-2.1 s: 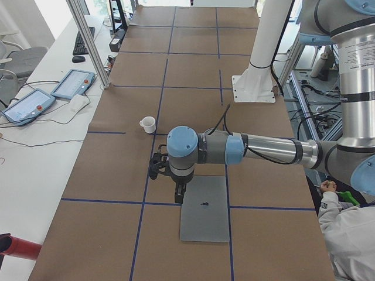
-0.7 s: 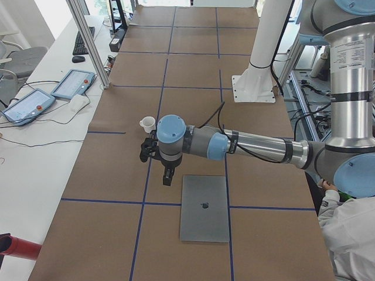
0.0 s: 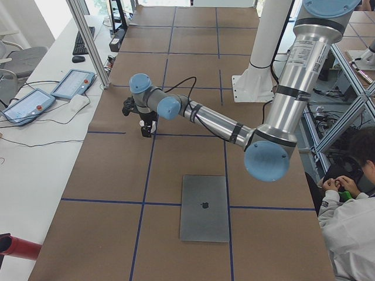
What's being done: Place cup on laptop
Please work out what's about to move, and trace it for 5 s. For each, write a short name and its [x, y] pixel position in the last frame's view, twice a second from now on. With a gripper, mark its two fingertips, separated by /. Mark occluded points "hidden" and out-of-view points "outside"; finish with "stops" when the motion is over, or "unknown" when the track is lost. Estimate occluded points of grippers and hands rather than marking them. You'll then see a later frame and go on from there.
white cup: [148, 125] [148, 125] [148, 125] [149, 125] [150, 125] [151, 126] [153, 128] [179, 156] [189, 173] [197, 187] [204, 200]
robot's left gripper: [150, 137]/[156, 123] [140, 125]/[145, 112] [136, 125]/[140, 114] [138, 128]/[142, 118] [141, 129]/[145, 121] [143, 127]/[144, 125] [144, 130]/[145, 127] [169, 157]/[169, 155] [189, 190]/[190, 187] [193, 202]/[193, 199] [192, 203]/[192, 199]

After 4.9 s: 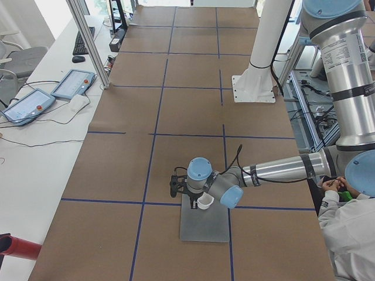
robot's left gripper: [192, 202]/[192, 199] [191, 204]/[191, 200] [192, 204]/[192, 199] [192, 207]/[192, 189] [190, 205]/[192, 186] [187, 207]/[188, 186] [181, 204]/[184, 182] [184, 201]/[187, 179] [183, 204]/[186, 182] [182, 207]/[185, 185] [181, 206]/[184, 184]

